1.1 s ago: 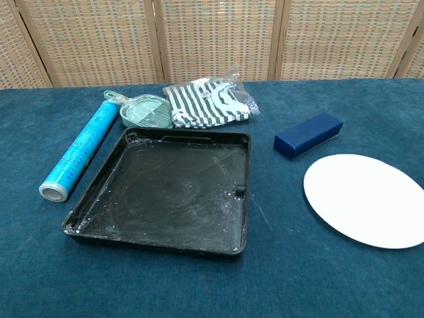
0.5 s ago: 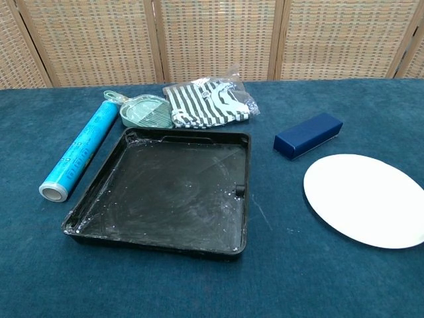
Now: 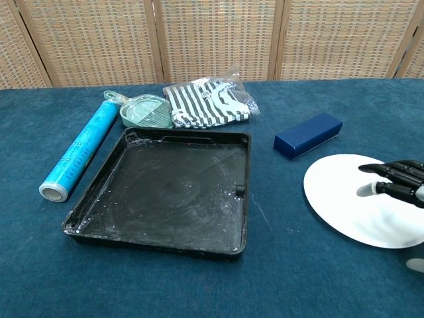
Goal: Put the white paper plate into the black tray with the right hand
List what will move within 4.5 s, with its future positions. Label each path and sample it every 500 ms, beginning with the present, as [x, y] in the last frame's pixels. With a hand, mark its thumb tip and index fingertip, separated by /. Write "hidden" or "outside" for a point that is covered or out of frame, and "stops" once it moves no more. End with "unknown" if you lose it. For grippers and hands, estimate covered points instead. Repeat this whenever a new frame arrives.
white paper plate: [368, 201] [367, 195] [363, 180] [367, 156] [339, 129] [282, 104] [172, 166] [168, 184] stops
five-fingered robot hand: [407, 264]/[358, 193] [391, 246]/[357, 200] [384, 214]/[370, 194] [393, 181]/[393, 172] [374, 152]/[371, 142] [325, 126]/[319, 115] [215, 165]/[202, 164] [215, 188]/[140, 148] [282, 138]/[207, 80] outside

